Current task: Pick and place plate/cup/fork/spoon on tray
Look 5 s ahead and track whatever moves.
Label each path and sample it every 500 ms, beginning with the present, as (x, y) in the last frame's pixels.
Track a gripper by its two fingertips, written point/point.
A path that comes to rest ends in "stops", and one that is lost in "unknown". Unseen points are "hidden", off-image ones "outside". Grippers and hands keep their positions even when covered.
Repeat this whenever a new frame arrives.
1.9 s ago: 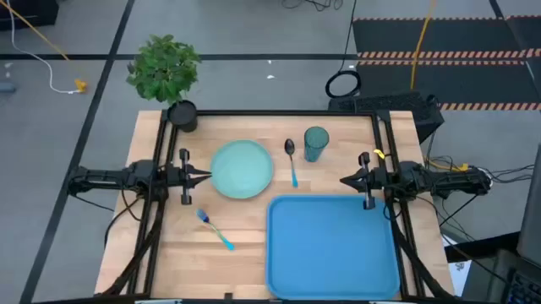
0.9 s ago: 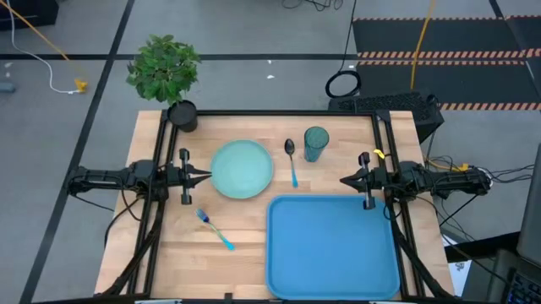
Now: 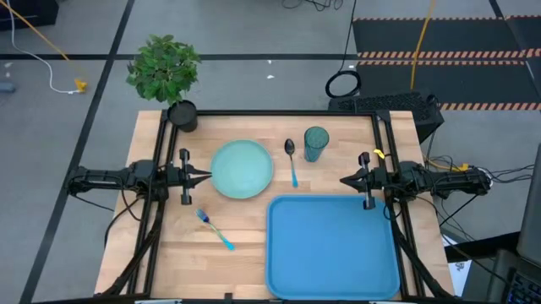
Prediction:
robot's left gripper: (212, 174)/(212, 176) (212, 174)/(212, 176) (212, 174)/(212, 176) (212, 174)/(212, 176) (209, 171)/(209, 173) (216, 150)/(216, 152) (245, 134)/(245, 136) (267, 126)/(266, 129) (292, 134)/(292, 136) (306, 134)/(303, 143) (311, 144)/(307, 152)

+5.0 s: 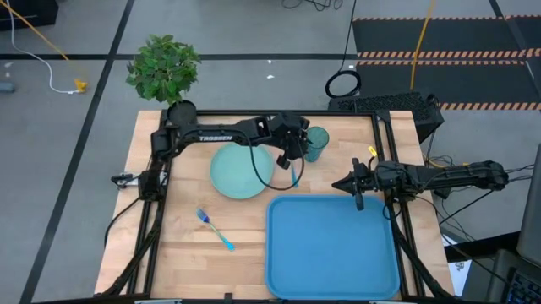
teal translucent cup: (315, 144) (315, 144) (309, 141) (302, 139) (291, 176) (285, 204) (283, 210) (283, 207) (285, 203) (282, 201) (279, 203)
robot's left gripper: (311, 144)/(307, 152) (309, 144)/(305, 151) (306, 148)/(306, 149) (300, 147)/(300, 147) (279, 190)/(279, 190) (275, 218)/(275, 218) (273, 222)/(273, 222) (276, 215)/(274, 217) (277, 209)/(275, 212) (276, 207)/(276, 208) (271, 210)/(269, 212)

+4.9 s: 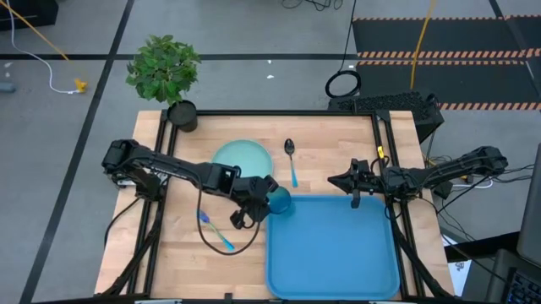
mint green plate: (242, 169) (242, 169) (242, 169) (242, 169) (242, 169) (242, 169) (243, 166) (258, 147) (274, 129) stops
robot's left gripper: (270, 210)/(270, 211) (272, 212)/(270, 214) (271, 207)/(269, 210) (244, 202)/(243, 205) (239, 193)/(238, 204) (236, 196)/(235, 202) (237, 196)/(237, 196) (253, 178)/(253, 178) (260, 163)/(260, 164) stops
robot's right gripper: (328, 178)/(328, 178) (328, 178)/(328, 178) (328, 180)/(328, 180) (329, 180)/(329, 180) (324, 182)/(324, 182) (318, 186)/(318, 186) (307, 190)/(307, 190) (290, 173)/(290, 173) (286, 174)/(286, 168) (286, 167)/(287, 159) (285, 164)/(284, 163)

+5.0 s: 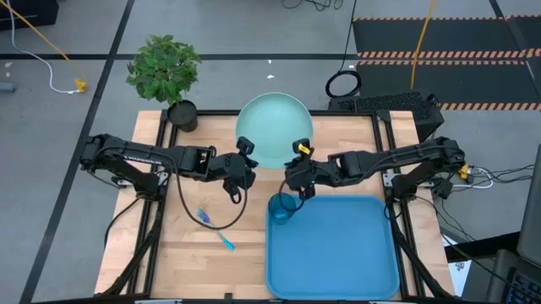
mint green plate: (275, 131) (291, 148) (308, 165) (325, 182) (326, 208) (327, 234) (324, 246) (318, 249) stops
robot's left gripper: (257, 164)/(257, 164) (263, 157)/(262, 165) (252, 156)/(254, 169) (245, 179)/(247, 190) (243, 207)/(244, 218) (244, 219)/(245, 230) (239, 226)/(240, 237) (238, 237)/(239, 247) (232, 242)/(232, 252) (216, 234)/(213, 242) (212, 222)/(208, 229)
robot's right gripper: (285, 164)/(284, 163) (289, 166)/(289, 166) (310, 177)/(310, 177) (326, 218)/(326, 218) (341, 256)/(341, 256) (331, 275)/(331, 275) (318, 286)/(318, 286) (317, 287)/(317, 285) (315, 289)/(315, 283) (311, 286)/(310, 279) (311, 284)/(310, 277)

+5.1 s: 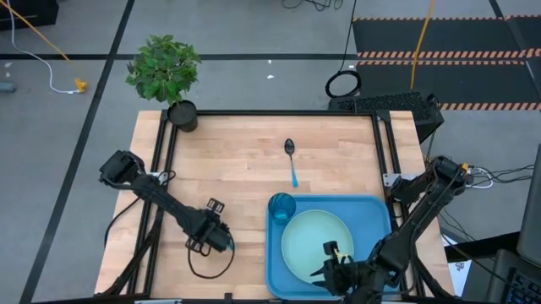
iridescent fork with blue handle: (216, 230) (220, 226) (223, 222) (233, 202) (243, 178) (246, 170) (249, 172) (250, 173) (250, 173) (251, 173) (258, 174)
robot's left gripper: (211, 220)/(207, 228) (211, 224)/(210, 226) (214, 222)/(214, 222) (227, 200)/(227, 201) (235, 175)/(235, 175) (240, 165)/(240, 165) (242, 168)/(242, 168) (243, 170)/(243, 170) (243, 170)/(243, 170) (243, 169)/(243, 170) (244, 169)/(244, 177)
robot's right gripper: (312, 283)/(311, 277) (307, 272)/(306, 265) (289, 231)/(291, 225) (269, 214)/(273, 202) (260, 186)/(265, 174) (264, 179)/(267, 168) (265, 177)/(267, 170) (263, 176)/(264, 169) (263, 177)/(265, 169) (264, 176)/(264, 172) (267, 178)/(268, 175)

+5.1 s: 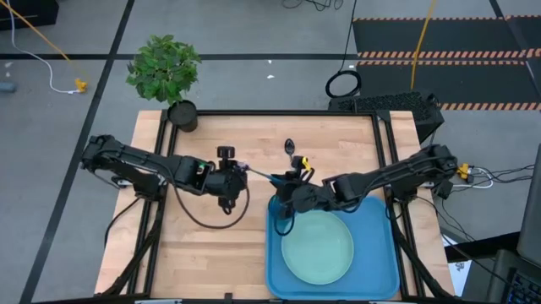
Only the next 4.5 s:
iridescent fork with blue handle: (260, 174) (280, 183) (326, 206) (356, 225) (381, 242) (365, 239) (360, 240) (357, 243) stops
robot's left gripper: (243, 167)/(243, 176) (234, 169)/(236, 180) (234, 173)/(235, 184) (234, 172)/(236, 183) (234, 172)/(236, 183) (235, 172)/(236, 183) (235, 172)/(237, 184) (235, 173)/(237, 183) (239, 173)/(241, 184) (248, 155)/(251, 165)
robot's right gripper: (270, 178)/(271, 175) (294, 188)/(295, 184) (341, 206)/(342, 203) (377, 229)/(379, 226) (382, 240)/(385, 238) (372, 251)/(375, 250) (366, 258)/(369, 256) (361, 261)/(367, 257) (354, 237)/(357, 235) (341, 180)/(344, 178)

